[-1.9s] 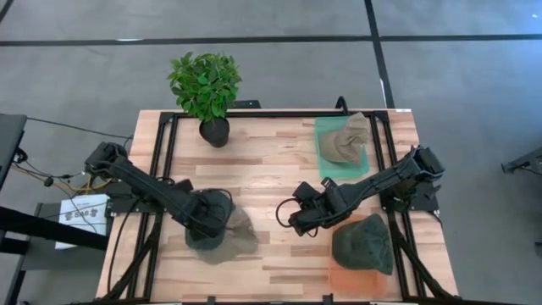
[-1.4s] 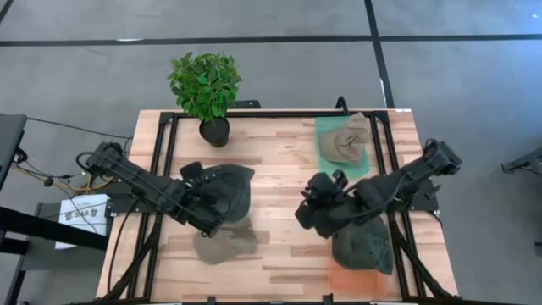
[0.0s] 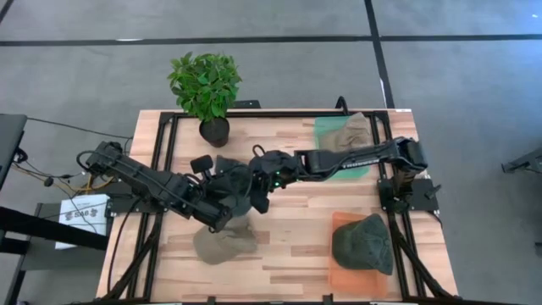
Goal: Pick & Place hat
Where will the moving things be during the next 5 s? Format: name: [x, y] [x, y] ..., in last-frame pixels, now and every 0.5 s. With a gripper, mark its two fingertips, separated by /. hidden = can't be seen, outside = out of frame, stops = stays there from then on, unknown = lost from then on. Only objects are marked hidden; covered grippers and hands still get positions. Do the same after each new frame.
dark green cap: [230, 187] [264, 194] [297, 200] [344, 230] [362, 235] stops
robot's left gripper: [227, 182]/[227, 182] [232, 182]/[234, 187] [227, 177]/[230, 184] [226, 176]/[229, 183] [231, 177]/[235, 185] [234, 179]/[238, 187] [234, 178]/[238, 186] [234, 179]/[237, 186] [231, 191]/[234, 199] [228, 205]/[231, 212] [228, 214]/[231, 224]
robot's right gripper: [241, 192]/[242, 188] [251, 191]/[251, 190] [291, 203]/[292, 203] [337, 232]/[338, 231] [357, 240]/[358, 240] [350, 244]/[352, 244] [364, 260]/[377, 253] [370, 238]/[383, 230] [328, 194]/[338, 184] [279, 216]/[289, 202] [277, 220]/[286, 206]

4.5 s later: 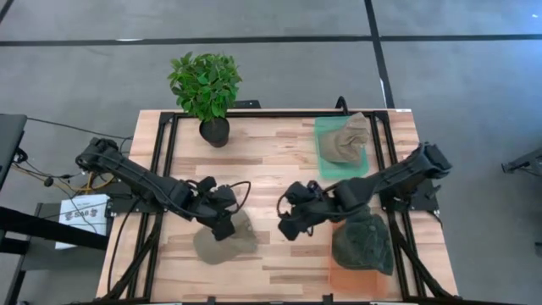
tan cap: [225, 235] [225, 235] [227, 229] [228, 224] [229, 219] [238, 199] [244, 188] [249, 192] [264, 193] [299, 177] [332, 143]
robot's left gripper: [228, 205]/[231, 212] [228, 214]/[231, 224] [228, 212]/[232, 224] [225, 217]/[227, 222] [234, 206]/[234, 206] [227, 172]/[227, 172] [237, 174]/[237, 174] [242, 181]/[243, 183] [233, 181]/[236, 191] [221, 180]/[224, 191] [225, 181]/[229, 191]
robot's right gripper: [279, 216]/[289, 202] [277, 220]/[286, 206] [275, 220]/[284, 207] [272, 221]/[282, 208] [272, 221]/[282, 209] [267, 215]/[277, 202] [247, 203]/[257, 190] [250, 199]/[251, 198] [258, 199]/[258, 199] [294, 180]/[294, 180] [330, 139]/[330, 139]

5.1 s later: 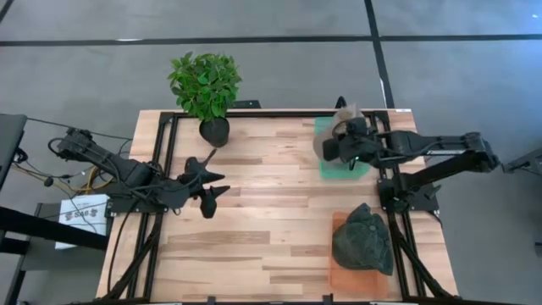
robot's left gripper: [225, 178]/[230, 188] [226, 175]/[231, 183] [225, 171]/[231, 179] [224, 169]/[230, 177] [224, 169]/[230, 177] [228, 173]/[231, 180] [253, 191]/[253, 191] [241, 184]/[241, 184] [220, 179]/[220, 179] [210, 180]/[210, 180] [211, 184]/[211, 184]
robot's right gripper: [333, 135]/[333, 135] [336, 133]/[336, 133] [336, 137]/[336, 137] [334, 141]/[340, 139] [345, 136]/[357, 133] [324, 126]/[327, 124] [298, 163]/[298, 163] [293, 184]/[293, 184] [293, 185]/[293, 185] [292, 185]/[292, 185] [297, 195]/[297, 195]

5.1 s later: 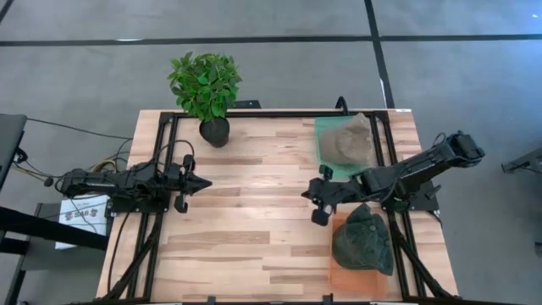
robot's right gripper: [301, 195]/[301, 195] [319, 186]/[319, 186] [333, 180]/[333, 180] [339, 176]/[339, 176] stops

